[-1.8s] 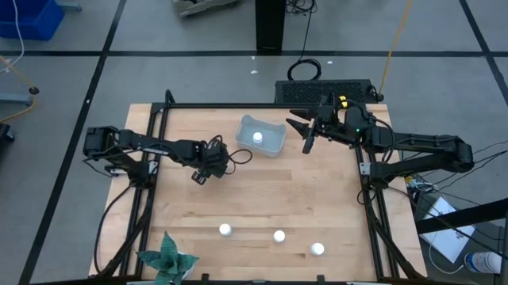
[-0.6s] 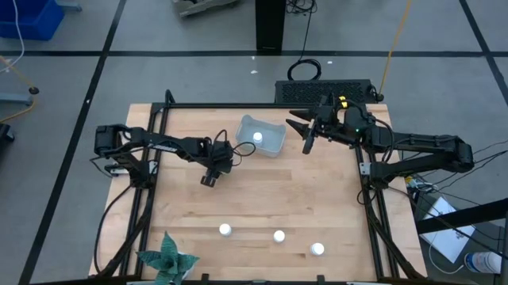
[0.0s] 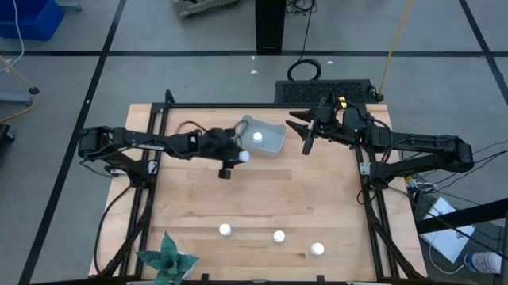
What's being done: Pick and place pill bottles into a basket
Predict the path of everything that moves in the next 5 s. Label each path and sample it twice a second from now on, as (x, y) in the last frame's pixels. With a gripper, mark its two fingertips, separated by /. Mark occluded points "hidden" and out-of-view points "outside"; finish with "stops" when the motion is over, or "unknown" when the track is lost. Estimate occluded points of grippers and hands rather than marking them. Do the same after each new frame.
white pill bottle: (243, 157) (249, 152) (255, 147) (255, 142) (251, 137) (251, 136) (254, 139) (256, 139) (257, 138) stops
robot's left gripper: (247, 152)/(246, 161) (263, 142)/(262, 152) (261, 140)/(261, 149) (258, 141)/(258, 150) (248, 125)/(248, 134) (252, 130)/(252, 139) (256, 133)/(255, 143) (258, 134)/(256, 143) (257, 131)/(255, 140) (261, 131)/(260, 140) (262, 128)/(261, 137)
robot's right gripper: (286, 120)/(289, 113) (286, 123)/(289, 116) (277, 138)/(280, 131) (269, 145)/(271, 139) (269, 144)/(272, 138) (262, 147)/(264, 141) (252, 148)/(256, 136) (253, 146)/(257, 135) (255, 140)/(259, 130) stops

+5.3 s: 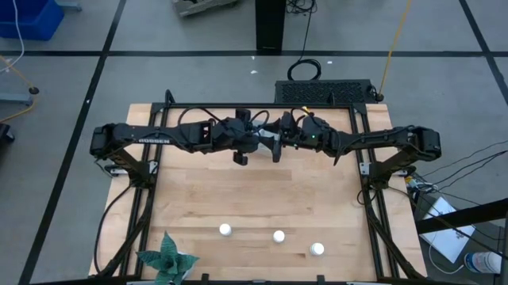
white pill bottle: (257, 134) (257, 132) (255, 131) (253, 130) (258, 126) (273, 124) (279, 126) (279, 123) (275, 117) (272, 112) (273, 110)
robot's left gripper: (261, 126)/(261, 135) (261, 123)/(262, 141) (259, 125)/(259, 144) (250, 118)/(252, 136) (244, 122)/(245, 140) (242, 121)/(244, 139) (252, 120)/(254, 139) (256, 109)/(260, 127) (253, 104)/(254, 123) (255, 105)/(256, 124) (258, 103)/(258, 122)
robot's right gripper: (254, 140)/(256, 131) (254, 138)/(256, 130) (257, 136)/(259, 128) (258, 134)/(260, 127) (260, 130)/(261, 121) (282, 125)/(282, 116) (287, 130)/(286, 121) (288, 127)/(287, 117) (285, 121)/(284, 110) (282, 115)/(281, 105) (283, 114)/(282, 103)

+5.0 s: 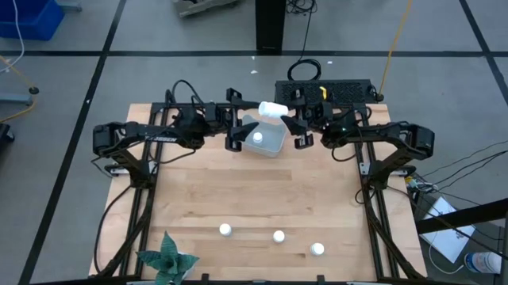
robot's left gripper: (258, 103)/(258, 122) (262, 103)/(262, 122) (264, 101)/(265, 120) (274, 102)/(273, 121) (272, 105)/(270, 124) (269, 104)/(266, 123) (267, 115)/(266, 117) (265, 119)/(265, 121) (267, 111)/(263, 127) (270, 108)/(265, 128) (274, 104)/(270, 123)
robot's right gripper: (283, 114)/(282, 103) (282, 115)/(281, 104) (281, 115)/(280, 105) (282, 118)/(280, 107) (283, 119)/(280, 108) (283, 119)/(280, 109) (283, 119)/(280, 109) (282, 120)/(279, 109) (281, 120)/(279, 109) (279, 120)/(277, 110) (275, 122)/(273, 112)

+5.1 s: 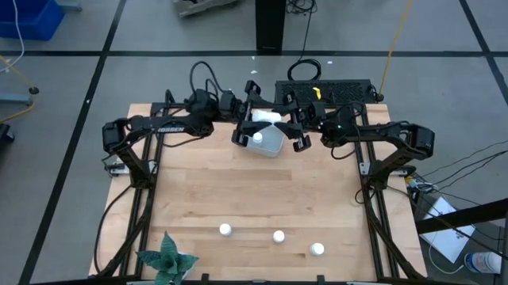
white pill bottle: (267, 118) (272, 118) (272, 117) (271, 117) (265, 116) (256, 114) (246, 112) (247, 124) (258, 130) (268, 134) (270, 136)
robot's left gripper: (275, 105)/(271, 123) (274, 108)/(270, 124) (273, 108)/(270, 121) (271, 108)/(268, 122) (265, 103)/(262, 116) (260, 112)/(260, 122) (250, 108)/(251, 117) (247, 119)/(248, 127) (262, 125)/(262, 133) (274, 131)/(274, 138) (274, 136)/(274, 143)
robot's right gripper: (275, 122)/(273, 112) (281, 122)/(278, 112) (281, 123)/(278, 113) (281, 124)/(278, 114) (290, 109)/(287, 94) (295, 106)/(294, 94) stops

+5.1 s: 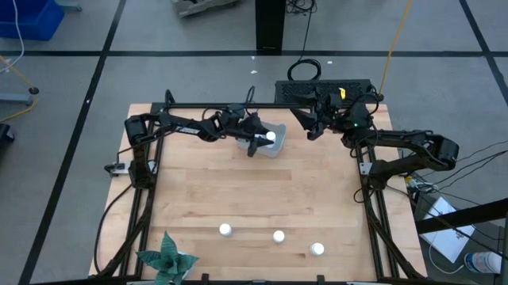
robot's left gripper: (274, 135)/(274, 142) (275, 137)/(276, 144) (275, 140)/(275, 147) (275, 141)/(276, 148) (277, 142)/(277, 149) (278, 140)/(279, 150) (281, 142)/(280, 150) (279, 137)/(278, 145) (253, 128)/(253, 138) (246, 130)/(246, 140) (243, 126)/(244, 135)
robot's right gripper: (291, 107)/(291, 96) (292, 107)/(291, 95) (292, 107)/(291, 95) (292, 107)/(291, 95) (292, 107)/(291, 95) (292, 107)/(291, 95) (292, 107)/(291, 95) (286, 110)/(286, 99) (282, 139)/(284, 127) (298, 184)/(300, 174) (306, 218)/(309, 208)

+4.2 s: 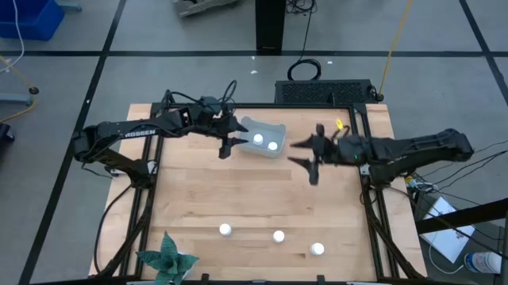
white pill bottle: (317, 249) hidden hidden hidden hidden (317, 249) (317, 249) (316, 249) (312, 240) (298, 210) (284, 179)
robot's right gripper: (288, 158)/(290, 147) (301, 201)/(303, 191) (308, 225)/(312, 215) (312, 243)/(319, 235) (317, 251)/(324, 243) (317, 251)/(325, 243) (317, 252)/(324, 244) (312, 254)/(319, 246) (314, 254)/(319, 248) (309, 249)/(314, 243) (290, 200)/(293, 193)

